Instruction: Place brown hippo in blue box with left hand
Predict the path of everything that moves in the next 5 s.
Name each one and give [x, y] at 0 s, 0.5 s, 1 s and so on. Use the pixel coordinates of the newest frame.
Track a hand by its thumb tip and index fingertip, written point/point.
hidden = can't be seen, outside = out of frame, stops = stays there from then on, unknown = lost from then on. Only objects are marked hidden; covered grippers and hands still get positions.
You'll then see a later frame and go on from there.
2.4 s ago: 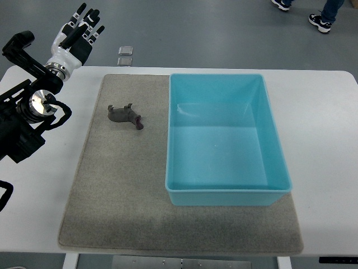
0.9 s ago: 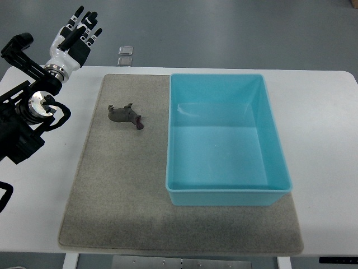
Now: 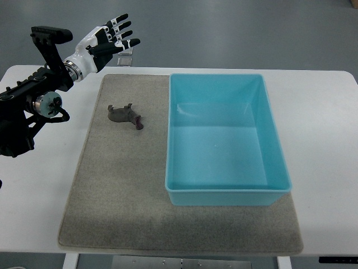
brown toy hippo: [125, 116] [125, 116] [125, 116] [125, 116] [125, 116] [125, 116] [125, 116] [125, 112] [124, 108] [123, 105] [124, 102]
left robot hand: [139, 41]/[127, 15] [142, 71]/[142, 32] [137, 90]/[144, 52] [130, 108]/[146, 73] [124, 125]/[146, 92] [121, 127]/[145, 96] [119, 130]/[143, 102] [125, 121]/[138, 108] [129, 114]/[136, 107] [130, 107]/[136, 106] [130, 101]/[137, 102]

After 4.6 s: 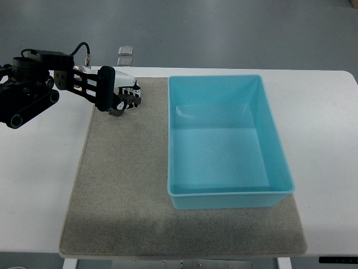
brown toy hippo: [123, 105] [126, 100] [131, 91] [140, 77] [158, 75] [175, 76] [189, 95] [197, 109] [206, 124] [214, 138] [216, 141]
left robot hand: [129, 105]/[136, 106] [131, 99]/[138, 100] [137, 90]/[143, 91] [146, 77]/[153, 78] [162, 75]/[171, 76] [178, 76]/[188, 78] [192, 95]/[202, 97] [197, 105]/[207, 106] [186, 92]/[200, 83] [174, 79]/[192, 61] [159, 57]/[167, 34]

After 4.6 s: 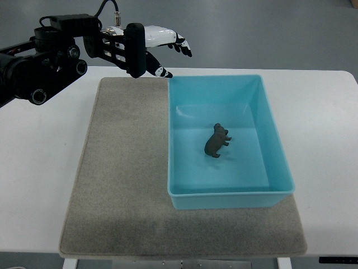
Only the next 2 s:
left robot hand: [172, 76]/[191, 56] [155, 51]/[159, 28] [139, 27]/[129, 0] [131, 21]/[114, 2] [124, 19]/[113, 8]

